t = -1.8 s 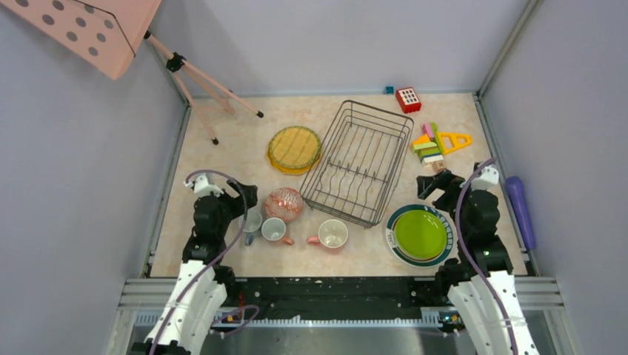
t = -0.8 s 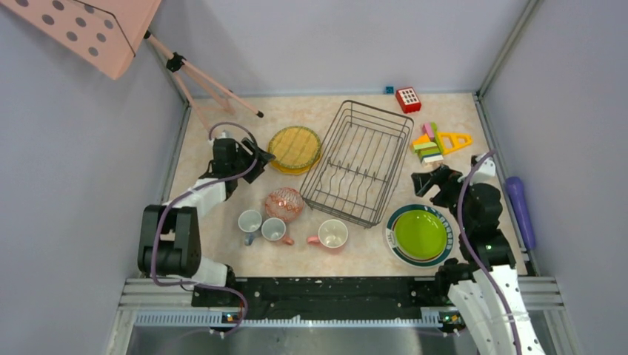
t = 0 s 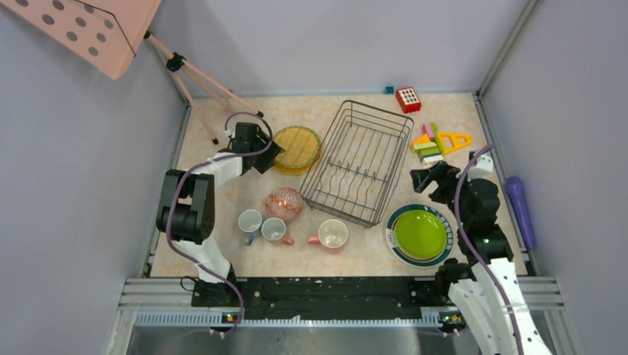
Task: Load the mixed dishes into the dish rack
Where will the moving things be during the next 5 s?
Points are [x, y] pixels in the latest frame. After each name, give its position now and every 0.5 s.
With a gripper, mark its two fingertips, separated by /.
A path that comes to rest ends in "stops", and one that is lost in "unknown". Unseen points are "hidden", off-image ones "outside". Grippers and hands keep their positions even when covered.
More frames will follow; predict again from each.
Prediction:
woven bamboo plate with green rim: [294, 147] [299, 144] [294, 143] [297, 136] [299, 128] [321, 134] [342, 145] [346, 150] [333, 153] [320, 151] [323, 153]
robot's left gripper: [273, 163]/[283, 150] [282, 161]/[284, 157] [276, 152]/[276, 152] [255, 144]/[255, 144] [259, 136]/[259, 136] [300, 143]/[300, 143] [311, 147]/[311, 147] [317, 150]/[317, 150] [312, 157]/[312, 157] [302, 150]/[302, 150] [306, 153]/[306, 153]
robot's right gripper: [412, 171]/[436, 177] [411, 171]/[433, 178] [408, 170]/[428, 178] [402, 164]/[422, 169] [383, 159]/[394, 161] [376, 148]/[384, 147] [374, 147]/[382, 147] [376, 146]/[381, 146] [386, 142]/[404, 146] [393, 143]/[413, 147] [395, 146]/[416, 150]

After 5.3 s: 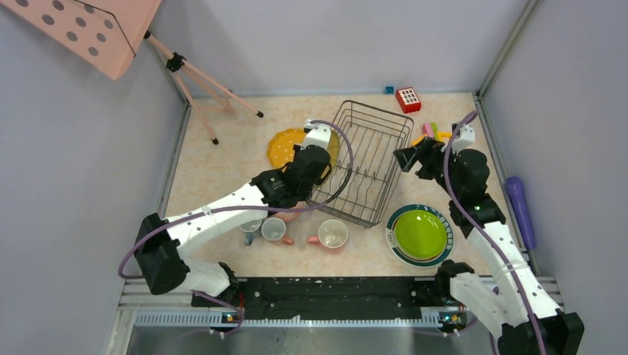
yellow polka-dot plate: [294, 152] [294, 152] [294, 152] [294, 152] [294, 152] [294, 151] [293, 150] [275, 149] [262, 136] [288, 138] [320, 139]
robot's left gripper: [311, 158]/[311, 158] [312, 164]/[324, 167] [298, 155]/[319, 157] [253, 157]/[275, 145] [264, 172]/[276, 161] [265, 164]/[272, 157] [267, 160]/[267, 160] [248, 152]/[248, 152] [230, 144]/[230, 144] [256, 138]/[256, 138] [285, 130]/[285, 130]
robot's right gripper: [395, 151]/[416, 155] [398, 159]/[420, 166] [393, 172]/[411, 183] [396, 168]/[412, 180] [400, 160]/[417, 171] [401, 159]/[419, 169] [390, 151]/[406, 155] [369, 142]/[379, 141] [364, 141]/[373, 139] [361, 130]/[372, 125] [354, 120]/[367, 115]

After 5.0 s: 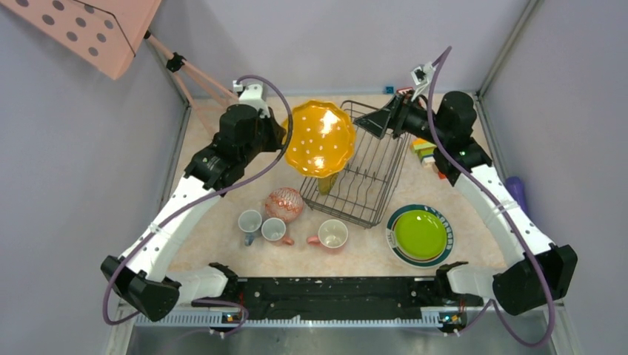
yellow polka-dot plate: [319, 138] [337, 151] [339, 147] [339, 152] [339, 151] [338, 147] [338, 154] [341, 165] [338, 157] [339, 161] [339, 169]
robot's left gripper: [283, 130]/[283, 130] [304, 136]/[304, 136] [306, 131]/[306, 131] [288, 117]/[306, 118] [301, 127]/[316, 128] [314, 134]/[320, 136] [317, 148]/[321, 148] [323, 152]/[330, 154] [325, 144]/[332, 147] [329, 149]/[336, 152] [328, 161]/[335, 164]
robot's right gripper: [354, 120]/[367, 115] [348, 125]/[363, 118] [353, 132]/[354, 131] [354, 137]/[356, 136] [353, 134]/[354, 133] [353, 127]/[354, 126] [357, 121]/[370, 118] [395, 121]/[419, 125] [408, 119]/[434, 124] [405, 127]/[432, 132] [400, 149]/[424, 156]

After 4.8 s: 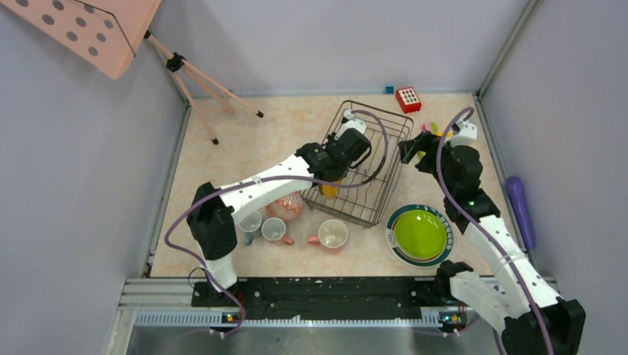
woven bamboo plate with green rim: [329, 167] [328, 167] [328, 167] [328, 167] [328, 166] [323, 156] [320, 152] [323, 155] stops
yellow polka-dot plate: [339, 169] [339, 169] [339, 169] [339, 169] [338, 168] [334, 158] [331, 154] [334, 159] stops
black wire dish rack: [357, 163] [357, 163] [357, 163] [357, 163] [357, 162] [350, 151] [347, 147] [353, 155] [358, 156] stops
robot's left gripper: [330, 159]/[336, 162] [322, 156]/[341, 162] [294, 153]/[312, 155] [293, 176]/[306, 177] [301, 181]/[306, 181] [304, 174]/[304, 174] [299, 166]/[299, 166] [300, 167]/[300, 167] [300, 162]/[300, 162] [296, 146]/[309, 155] [272, 146]/[295, 149]
robot's right gripper: [401, 142]/[426, 148] [395, 157]/[419, 166] [392, 161]/[415, 170] [394, 160]/[417, 169] [396, 161]/[420, 170] [396, 162]/[420, 171] [396, 160]/[420, 169] [394, 149]/[414, 161] [396, 150]/[413, 164] [405, 148]/[426, 165] [406, 151]/[429, 167]

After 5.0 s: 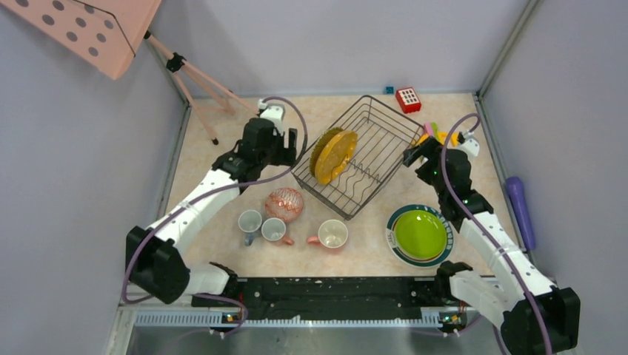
red and blue patterned bowl: [285, 205] [285, 205] [287, 202] [278, 187] [274, 171] [298, 167] [321, 163] [331, 148] [333, 139] stops
robot's left gripper: [270, 148]/[294, 152] [259, 185]/[279, 185] [269, 201]/[275, 201] [264, 191]/[264, 191] [239, 171]/[239, 171] [268, 150]/[268, 150] [312, 147]/[312, 147] [324, 143]/[324, 143] [328, 133]/[328, 133] stops
robot's right gripper: [406, 151]/[429, 167] [402, 155]/[424, 169] [401, 155]/[424, 168] [400, 155]/[422, 167] [386, 153]/[407, 159] [370, 147]/[387, 142] [353, 156]/[364, 144] [347, 163]/[358, 149] [348, 152]/[356, 139] [348, 147]/[353, 139] [345, 145]/[350, 140]

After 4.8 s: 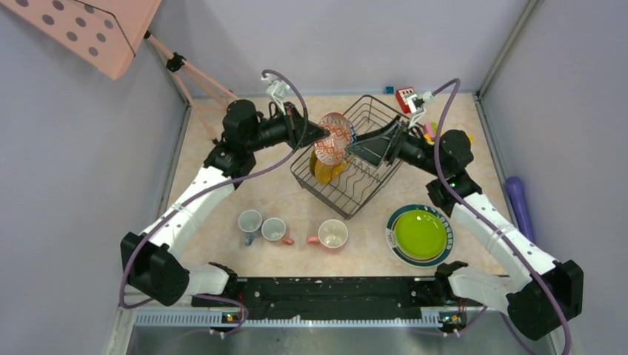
woven bamboo plate with green rim: [327, 153] [327, 153] [327, 153] [327, 153] [327, 153] [327, 153] [321, 151] [314, 148] stops
yellow polka-dot plate: [337, 158] [337, 158] [337, 158] [337, 158] [337, 158] [337, 158] [331, 156] [324, 154] stops
red and blue patterned bowl: [335, 138] [333, 137] [343, 140] [364, 136] [374, 128] [371, 126] [368, 128] [365, 129] [359, 127] stops
black wire dish rack: [359, 156] [359, 156] [359, 156] [359, 156] [359, 156] [359, 156] [354, 155] [347, 153] stops
robot's left gripper: [329, 131]/[329, 131] [326, 129]/[327, 130] [323, 129]/[331, 132] [310, 130]/[325, 132] [280, 158]/[296, 155] [285, 171]/[298, 165] [293, 167]/[293, 167] [282, 162]/[282, 162] stops
robot's right gripper: [346, 146]/[351, 139] [345, 144]/[349, 141] [345, 144]/[353, 143] [363, 142]/[378, 140] [368, 135]/[385, 126] [369, 139]/[380, 124] [377, 136]/[385, 120] [370, 142]/[375, 126] [361, 137]/[362, 122] [361, 139]/[361, 116] [362, 140]/[362, 114]

